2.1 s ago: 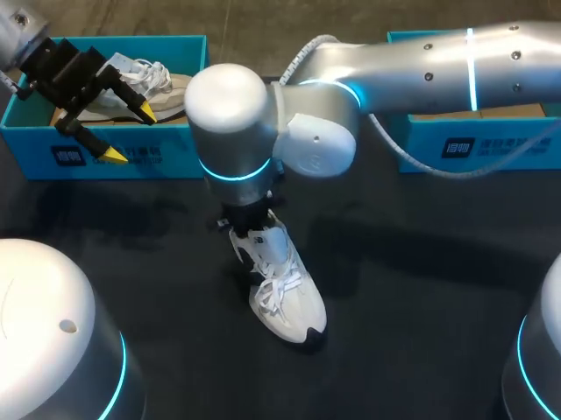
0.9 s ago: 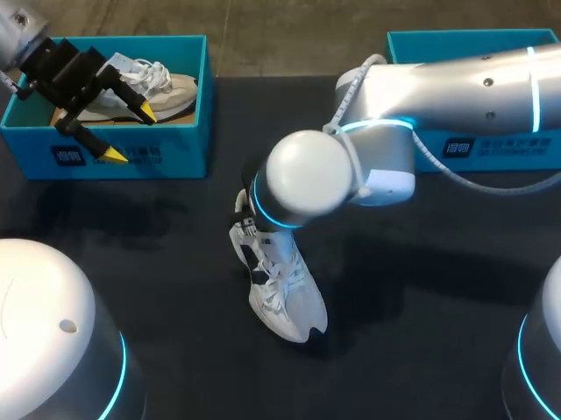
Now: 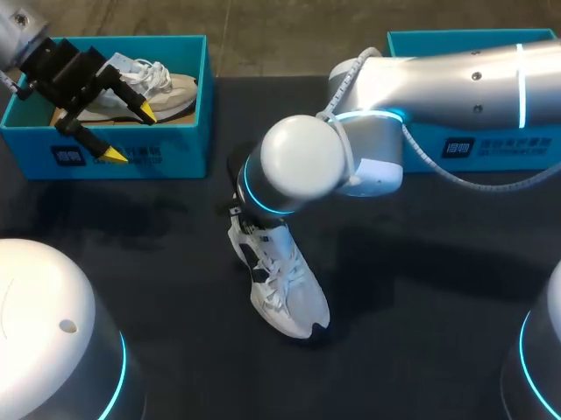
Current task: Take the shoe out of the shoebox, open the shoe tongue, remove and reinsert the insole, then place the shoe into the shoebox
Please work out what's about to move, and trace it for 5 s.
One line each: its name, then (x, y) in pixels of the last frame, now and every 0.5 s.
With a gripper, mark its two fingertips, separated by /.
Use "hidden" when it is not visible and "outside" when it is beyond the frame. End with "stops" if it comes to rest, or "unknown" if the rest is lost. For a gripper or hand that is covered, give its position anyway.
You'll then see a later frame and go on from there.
white sneaker with black accents: (280, 271) (287, 260) stops
robot's right gripper: (244, 206)/(244, 206) (243, 211)/(243, 211) (248, 216)/(248, 216) (257, 226)/(257, 226) (266, 232)/(266, 232) (263, 224)/(263, 224) (273, 226)/(279, 223) (264, 235)/(293, 221) (257, 237)/(294, 219) (254, 232)/(293, 212) (266, 236)/(308, 216)

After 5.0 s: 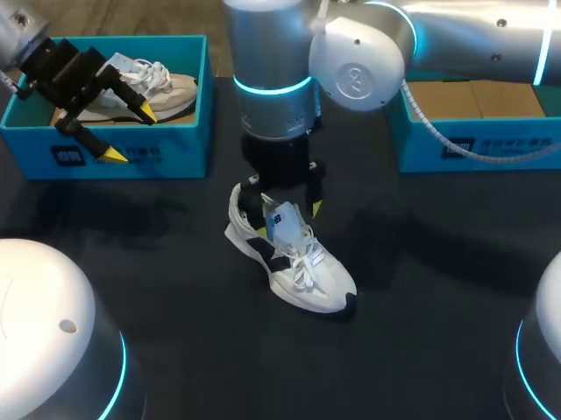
robot's right gripper: (266, 236)/(308, 216) (286, 229)/(297, 224) (272, 224)/(281, 219) (256, 215)/(268, 208) (254, 205)/(265, 183) (247, 207)/(263, 175) (253, 200)/(249, 163) (257, 199)/(236, 167) (254, 209)/(232, 179) (248, 209)/(232, 189) (253, 198)/(251, 193)

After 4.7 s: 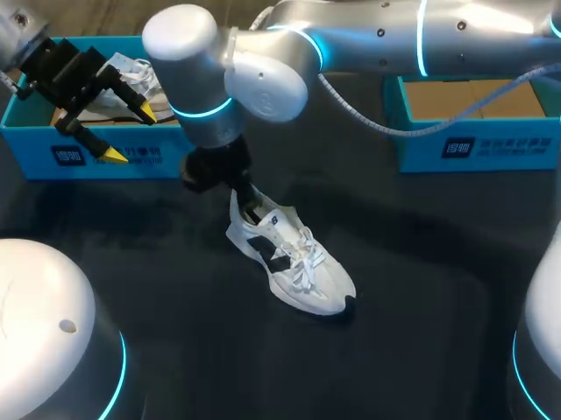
white sneaker with black accents: (289, 258) (272, 248) (251, 231) (241, 207) (240, 192) (239, 187) (244, 181) (290, 160) (351, 131) (376, 112) (392, 104)
robot's right gripper: (248, 206)/(240, 195) (256, 190)/(254, 185) (266, 167)/(267, 162) (286, 147)/(289, 141) (287, 122)/(290, 117) (285, 122)/(288, 117) (285, 122)/(288, 117) (324, 91)/(327, 85) (382, 67)/(384, 61) (412, 45)/(414, 40) (413, 46)/(415, 41)

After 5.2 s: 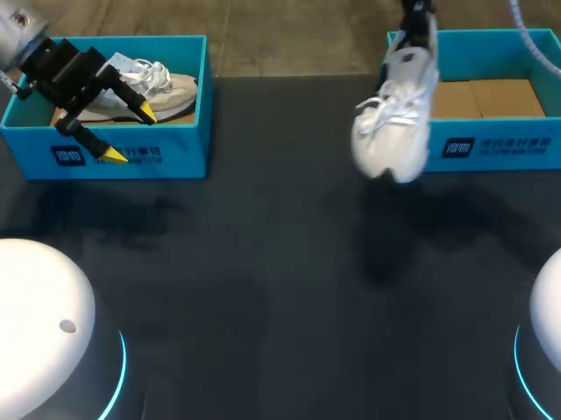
white sneaker with black accents: (400, 102) (462, 87) (516, 75) (540, 80) (559, 82) (556, 70) (543, 39) (533, 30) (523, 30) (512, 43) (498, 74)
robot's right gripper: (424, 40)/(426, 35) (500, 29)/(502, 23) (545, 15)/(548, 10) (545, 15)/(548, 10) outside outside outside outside outside outside outside

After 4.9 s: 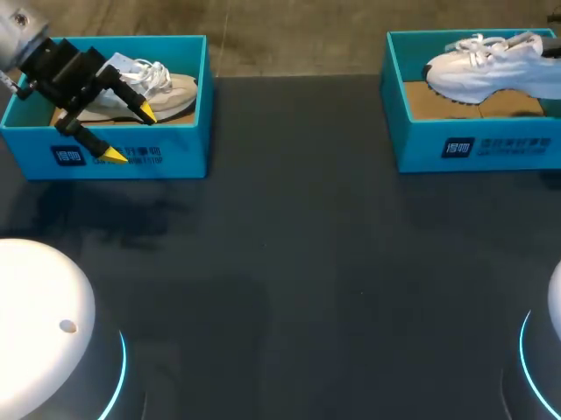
white sneaker with black accents: (500, 70) (491, 87) (490, 106) (491, 110) (492, 113) stops
robot's left gripper: (152, 125)/(126, 160) (152, 125)/(126, 160) (152, 125)/(126, 160) (152, 125)/(126, 160) (152, 125)/(126, 160) (152, 125)/(126, 160) (152, 125)/(126, 160) (152, 125)/(126, 160) (150, 128)/(124, 163) (124, 105)/(98, 137) (91, 78)/(55, 106)
robot's right gripper: outside outside outside outside (557, 118)/outside (554, 98)/outside (559, 81)/outside (559, 85)/outside (546, 87)/outside stops

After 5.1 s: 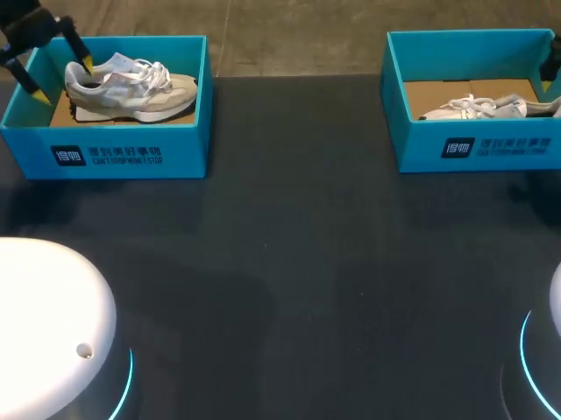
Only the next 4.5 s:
white and beige sneaker: (130, 91) (130, 91) (130, 91) (130, 91) (130, 91) (130, 91) (130, 91) (130, 91) (130, 91) (122, 80)
robot's left gripper: (88, 75)/(51, 101) (82, 54)/(40, 67) (82, 52)/(40, 64) (72, 54)/(30, 62) (77, 59)/(41, 62) (84, 64)/(53, 63) (81, 74)/(62, 74) (82, 83)/(60, 83) (82, 90)/(65, 90) (71, 85)/(65, 85)

